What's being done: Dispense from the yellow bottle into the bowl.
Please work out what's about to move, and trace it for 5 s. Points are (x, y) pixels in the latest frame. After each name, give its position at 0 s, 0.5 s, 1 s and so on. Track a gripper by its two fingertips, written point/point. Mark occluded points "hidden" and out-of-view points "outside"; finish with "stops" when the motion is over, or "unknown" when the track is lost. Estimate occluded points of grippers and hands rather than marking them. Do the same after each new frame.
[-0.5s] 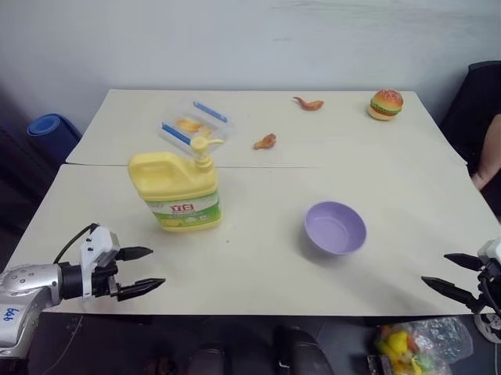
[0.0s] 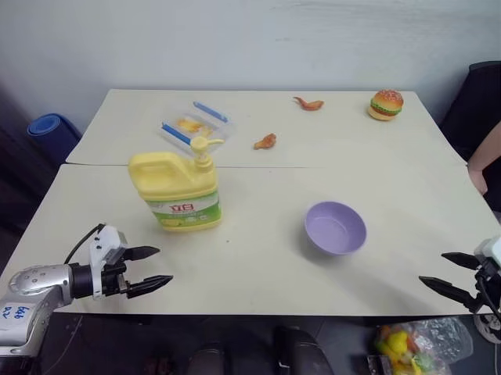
purple bowl: (335, 228) (335, 228) (334, 228) (341, 224) (321, 201) (277, 152) (242, 145) (233, 135) (236, 138) stops
left gripper: (160, 250)/(174, 277) (188, 237)/(189, 271) (215, 223)/(205, 265) (236, 213)/(218, 260) (222, 165)/(210, 214) (187, 84)/(187, 127) (196, 116)/(196, 120) (197, 126)/(197, 129) (203, 131)/(203, 135) (203, 133)/(203, 137) (203, 137)/(203, 140)
right gripper: (441, 255)/(418, 277) (400, 251)/(384, 269) (359, 246)/(349, 260) (326, 241)/(323, 248) (309, 218)/(304, 226) (274, 173)/(270, 183) (242, 165)/(240, 176) (235, 153)/(233, 166) (237, 154)/(235, 167) (239, 155)/(236, 169) (241, 157)/(238, 171)

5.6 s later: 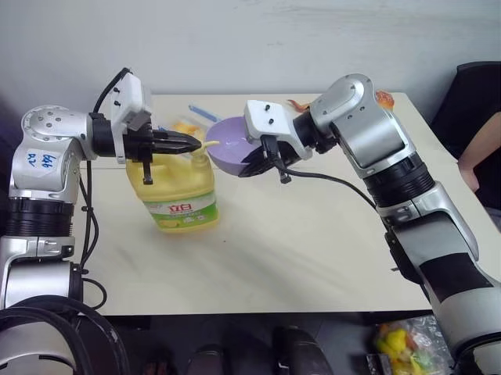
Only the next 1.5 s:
purple bowl: (238, 146) (239, 150) (264, 168) (297, 195)
left gripper: (201, 143)/(201, 146) (200, 142)/(200, 145) (187, 114)/(183, 144) (181, 132)/(169, 186)
right gripper: (241, 162)/(238, 176) (242, 165)/(239, 180) (264, 185)/(260, 196) (289, 212)/(283, 225)

